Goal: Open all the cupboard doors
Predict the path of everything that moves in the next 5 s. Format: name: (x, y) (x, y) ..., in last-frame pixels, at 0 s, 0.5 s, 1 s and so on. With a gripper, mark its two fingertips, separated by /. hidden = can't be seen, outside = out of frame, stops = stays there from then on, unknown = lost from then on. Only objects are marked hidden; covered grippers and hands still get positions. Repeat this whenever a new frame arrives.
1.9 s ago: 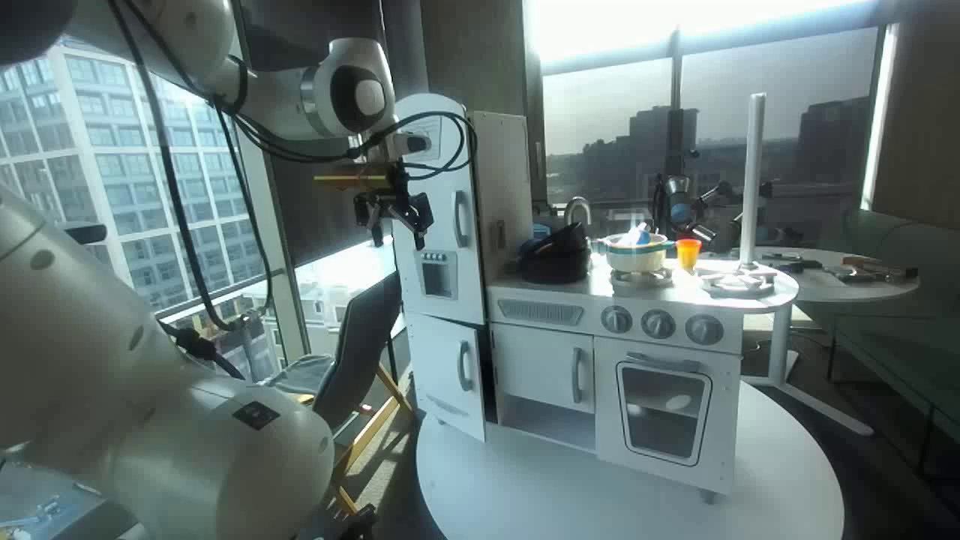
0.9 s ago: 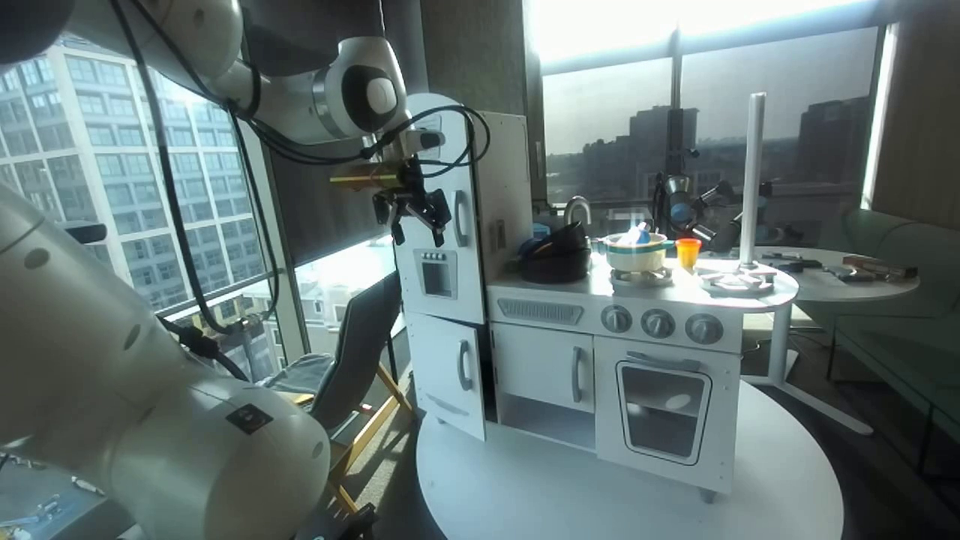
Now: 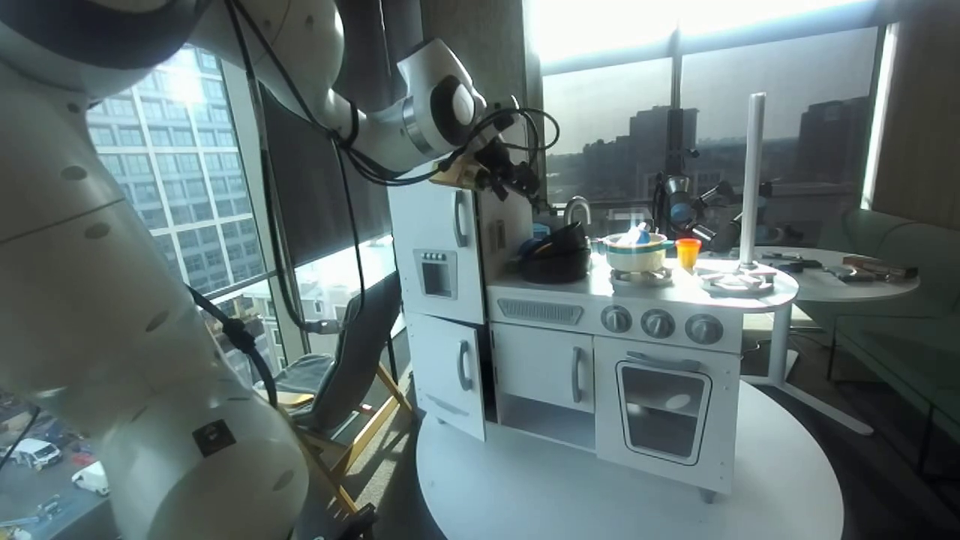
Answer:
tall white fridge door: (439, 212) (439, 212) (436, 212) (433, 212) (431, 212) (429, 213) (429, 213) (426, 213) (412, 215) (392, 218) (362, 220)
gripper: (537, 203)/(506, 198) (547, 182)/(517, 169) (527, 182)/(497, 166) (514, 182)/(483, 164) (501, 192)/(468, 174) (499, 190)/(464, 176) (511, 197)/(474, 188) (521, 192)/(486, 186) (497, 196)/(463, 184) (459, 206)/(425, 189) (400, 225)/(365, 209)

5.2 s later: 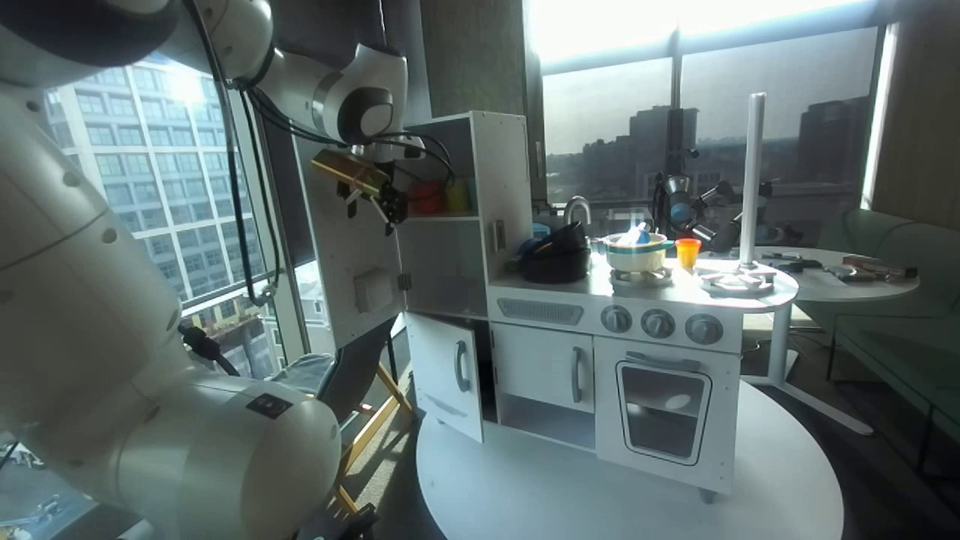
short white freezer door: (446, 375) (446, 375) (446, 375) (446, 375) (446, 375) (446, 375) (446, 375) (446, 375) (446, 375) (434, 381) (393, 389)
gripper: (390, 234)/(355, 218) (390, 250)/(354, 236) (393, 268)/(353, 252) (393, 275)/(352, 260) (394, 330)/(350, 322) (431, 354)/(387, 359) (482, 350)/(443, 363) (493, 328)/(457, 343) (470, 334)/(436, 348) (446, 344)/(411, 357) (392, 346)/(355, 354)

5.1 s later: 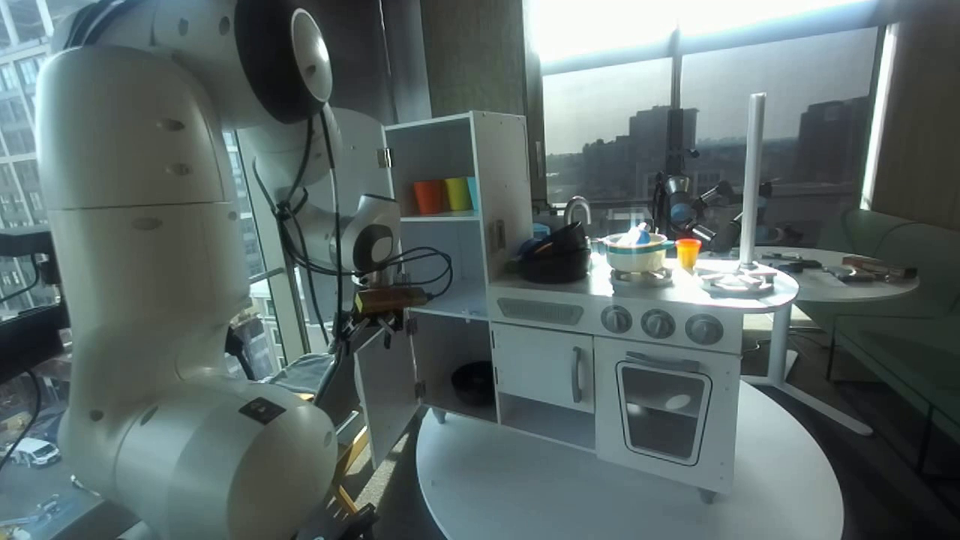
short white freezer door: (387, 390) (393, 390) (404, 389) (408, 388) (393, 388) (378, 388) (368, 379) (366, 375) stops
gripper: (386, 348)/(349, 355) (402, 353)/(363, 357) (414, 351)/(373, 346) (407, 358)/(366, 352) (382, 357)/(341, 351) (419, 360)/(379, 352) (481, 367)/(442, 353) (507, 366)/(468, 354) (507, 399)/(464, 383) (503, 410)/(459, 394) (543, 374)/(498, 363)

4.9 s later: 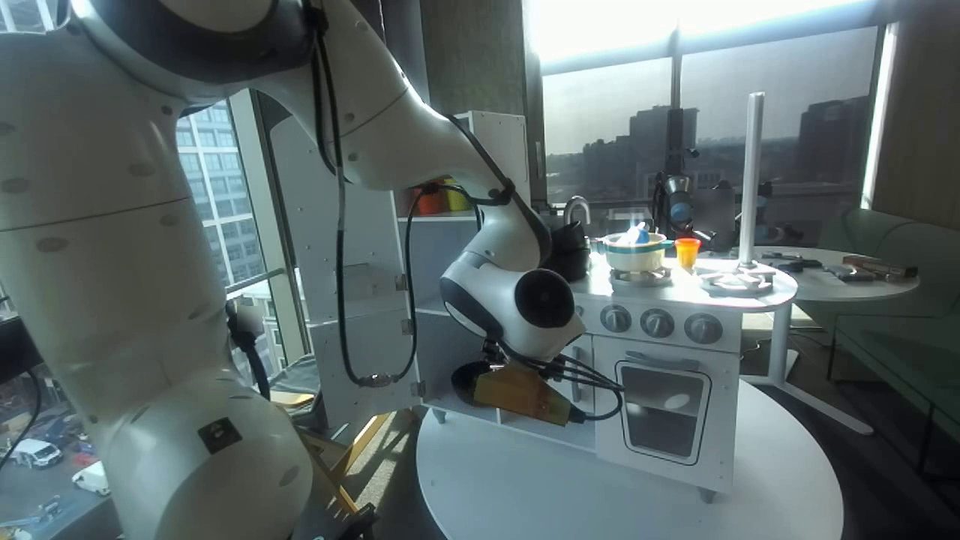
small white cupboard door: (543, 368) (543, 368) (543, 368) (543, 368) (543, 368) (540, 372) (535, 377) (534, 378) (534, 378) (534, 378) (526, 380)
gripper: (537, 379)/(492, 368) (570, 364)/(526, 357) (587, 369)/(544, 365) (584, 366)/(543, 364) (574, 369)/(534, 367) (561, 382)/(519, 381) (559, 406)/(513, 406) (615, 388)/(566, 397) (662, 330)/(614, 338) (643, 348)/(599, 349) (601, 352)/(559, 352)

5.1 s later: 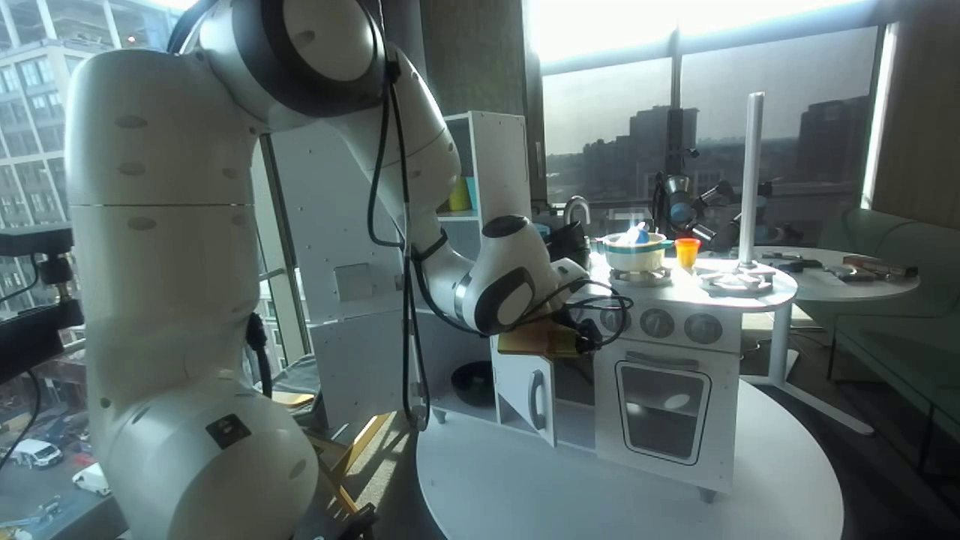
small white cupboard door: (523, 381) (498, 373) (472, 366) (449, 358) stops
gripper: (590, 357)/(548, 357) (532, 360)/(491, 360) (520, 361)/(478, 364) (574, 378)/(527, 385) (617, 384)/(571, 401) (632, 366)/(595, 393) (644, 360)/(612, 389) (646, 358)/(617, 390) (646, 348)/(617, 380) (646, 360)/(616, 392) (660, 373)/(630, 408)

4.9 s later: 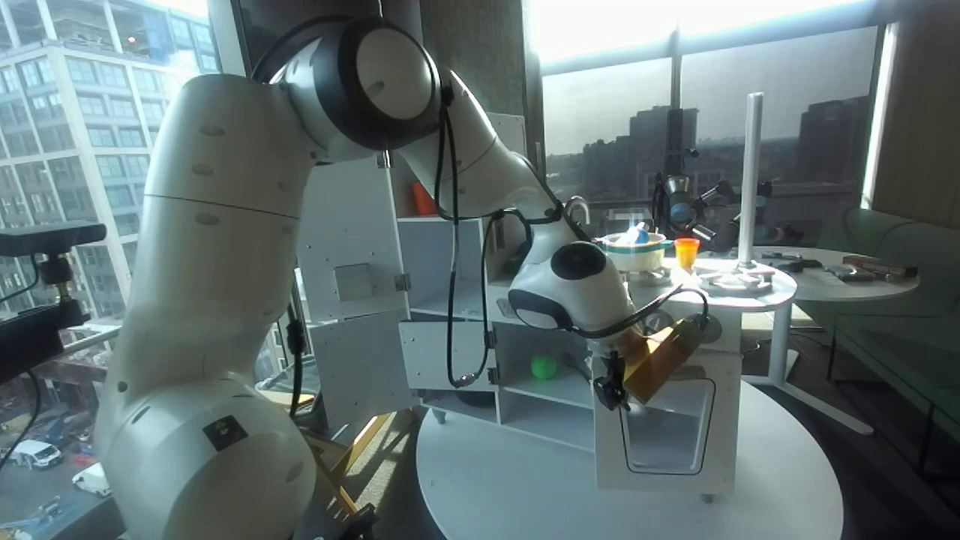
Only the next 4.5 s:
oven door with window: (666, 423) (667, 424) (667, 424) (667, 424) (667, 424) (667, 424) (667, 424) (668, 425) (669, 429) (678, 439)
gripper: (658, 373)/(627, 407) (684, 355)/(660, 398) (660, 330)/(629, 368) (633, 330)/(594, 358) (607, 342)/(566, 355) (608, 349)/(571, 349) (625, 349)/(591, 344) (614, 352)/(579, 346) (618, 368)/(582, 362) (633, 381)/(594, 378)

